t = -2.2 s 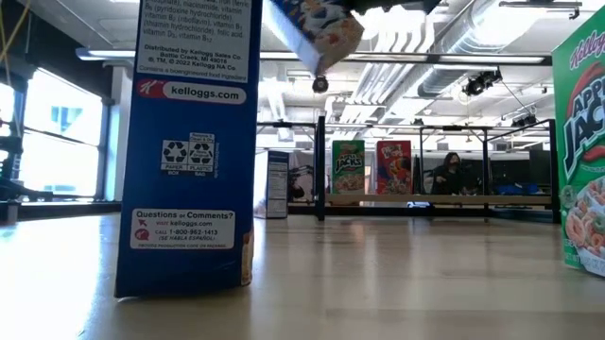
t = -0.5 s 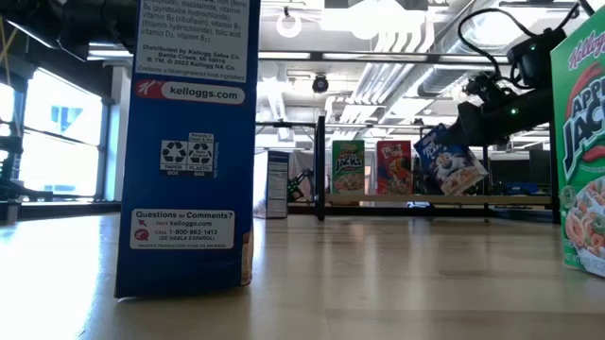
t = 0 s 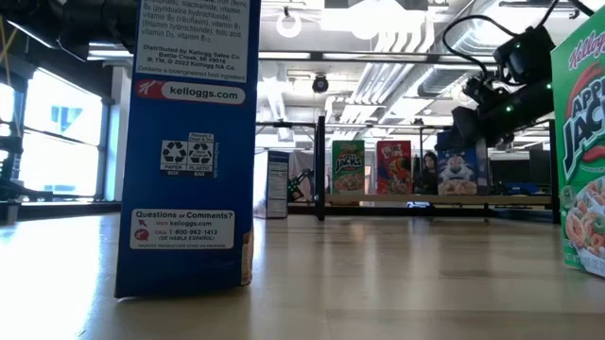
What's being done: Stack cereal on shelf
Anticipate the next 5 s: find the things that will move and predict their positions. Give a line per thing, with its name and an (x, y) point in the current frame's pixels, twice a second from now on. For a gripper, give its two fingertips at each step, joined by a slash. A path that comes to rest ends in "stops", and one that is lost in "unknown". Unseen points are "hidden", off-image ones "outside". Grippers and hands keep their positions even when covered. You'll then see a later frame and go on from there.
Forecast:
robot's left gripper: (242, 26)/(235, 2) (260, 53)/(259, 33) (281, 98)/(284, 89) (253, 83)/(253, 83) (252, 87)/(252, 87) (251, 94)/(251, 94) (251, 95)/(251, 94) (251, 95)/(251, 95) (250, 96)/(250, 96) (249, 102)/(249, 102) (249, 103)/(249, 103)
robot's right gripper: (436, 147)/(449, 149) (430, 124)/(441, 124) (446, 103)/(448, 104) (481, 140)/(481, 140) (482, 168)/(483, 168) (479, 149)/(479, 149) (458, 177)/(458, 177) (460, 186)/(460, 186) (445, 183)/(445, 183) (443, 176)/(443, 176) (454, 185)/(454, 185)

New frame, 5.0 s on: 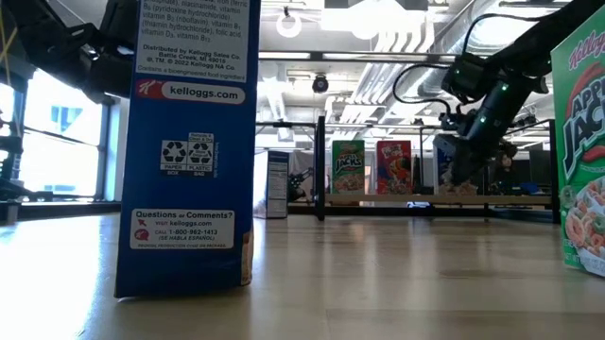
blue Frosted Flakes box: (269, 184) (269, 184) (269, 184) (269, 184) (269, 184) (269, 184) (269, 184) (269, 184) (271, 184) (281, 184) (296, 181)
robot's left gripper: (249, 103)/(249, 103) (249, 103)/(249, 103) (249, 103)/(249, 103) (249, 104)/(249, 104) (249, 104)/(249, 104) (248, 107)/(248, 107) (240, 82)/(240, 82) (255, 107)/(255, 107) (261, 146)/(261, 146) (275, 154)/(275, 154) (278, 168)/(278, 168)
robot's right gripper: (454, 185)/(454, 185) (464, 186)/(464, 186) (458, 192)/(458, 192) (456, 190)/(456, 190) (446, 190)/(446, 190) (440, 183)/(440, 183) (409, 139)/(409, 139) (387, 99)/(387, 99) (387, 101)/(387, 101) (388, 103)/(388, 103) (376, 92)/(378, 97)

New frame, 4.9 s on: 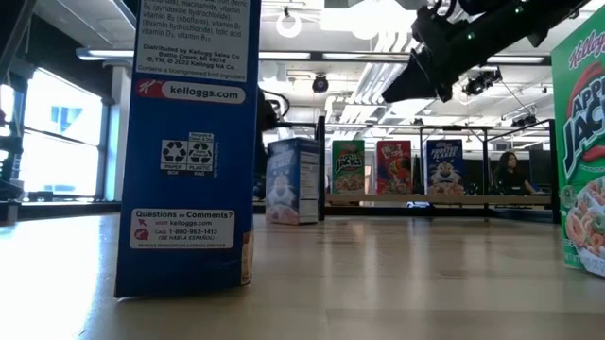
blue Frosted Flakes box: (292, 181) (312, 181) (322, 180) (323, 180) (324, 180) (331, 179) (331, 179) (330, 151) (389, 122) (446, 138) (455, 160)
robot's left gripper: (276, 166)/(276, 166) (290, 163)/(290, 163) (296, 157)/(296, 157) (298, 154)/(298, 154) (297, 155)/(297, 155) (298, 154)/(298, 154) (295, 142)/(295, 142) (244, 126)/(244, 126) (220, 132)/(220, 132) stops
robot's right gripper: (382, 96)/(384, 99) (342, 108)/(354, 129) (331, 131)/(340, 144) (315, 139)/(322, 151) (311, 133)/(317, 141) (325, 130)/(334, 144) (323, 150)/(329, 159) (318, 138)/(322, 145) (391, 88)/(387, 92) (447, 122)/(442, 122) (450, 141)/(446, 141)

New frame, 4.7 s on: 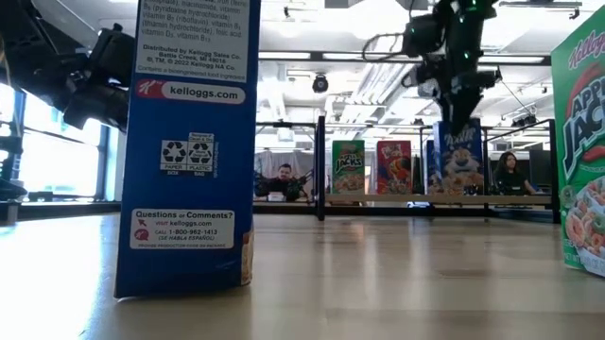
robot's left gripper: (221, 131)/(221, 131) (221, 131)/(221, 131) (221, 131)/(221, 131) (220, 132)/(220, 132) (220, 132)/(220, 132) (220, 132)/(220, 132) (220, 132)/(220, 132) (239, 113)/(239, 113) (197, 91)/(197, 91) (159, 100)/(159, 99) (149, 122)/(160, 117)
robot's right gripper: (454, 136)/(449, 136) (448, 141)/(444, 140) (451, 141)/(446, 138) (445, 104)/(445, 104) (440, 160)/(440, 160) (441, 173)/(441, 173) (439, 167)/(439, 167) (389, 114)/(389, 114) (378, 87)/(378, 87) stops

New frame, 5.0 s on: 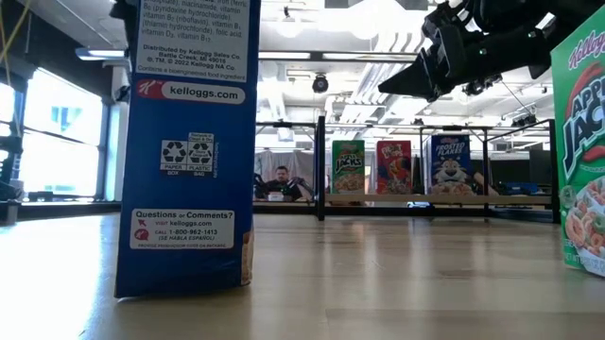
red Froot Loops box: hidden hidden hidden hidden hidden hidden hidden hidden (234, 124) (283, 117) (331, 111)
robot's left gripper: (149, 122)/(160, 117) (154, 124)/(148, 122) (171, 136)/(158, 135) (177, 151)/(164, 151) (171, 147)/(162, 144) (194, 121)/(188, 115) (215, 96)/(209, 88) (223, 88)/(217, 78) (227, 85)/(221, 74) (231, 76)/(225, 61) (234, 19)/outside
robot's right gripper: (378, 88)/(378, 88) (379, 88)/(379, 88) (380, 92)/(380, 92) (380, 92)/(380, 92) (380, 90)/(380, 92) (346, 55)/(347, 75) (266, 73)/(274, 94) (237, 74)/(246, 96) (233, 67)/(242, 89) (235, 70)/(241, 85) (258, 35)/(260, 49)

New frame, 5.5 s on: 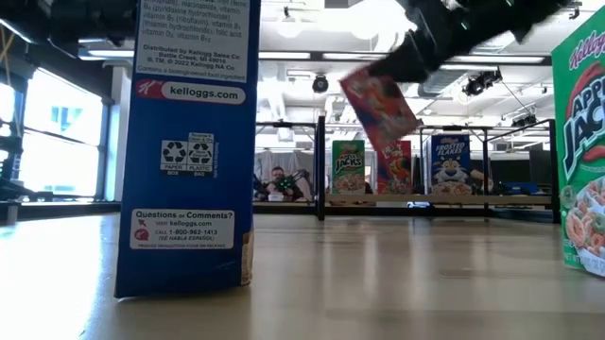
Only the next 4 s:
red Froot Loops box: (380, 105) (398, 143) (403, 158) (408, 161) (410, 161) (409, 161) (405, 162) stops
robot's left gripper: (219, 11)/outside (221, 14)/outside (221, 15)/outside (221, 15)/outside (222, 35)/(217, 15) (243, 52)/(243, 50) (246, 62)/(246, 62) (246, 63)/(246, 63) (243, 66)/(243, 66)
robot's right gripper: (369, 73)/(370, 80) (398, 118)/(401, 120) (390, 132)/(395, 135) (394, 111)/(402, 115) (426, 115)/(428, 117) (434, 162)/(434, 162) (426, 159)/(426, 159) (408, 175)/(408, 175) (400, 172)/(400, 172)

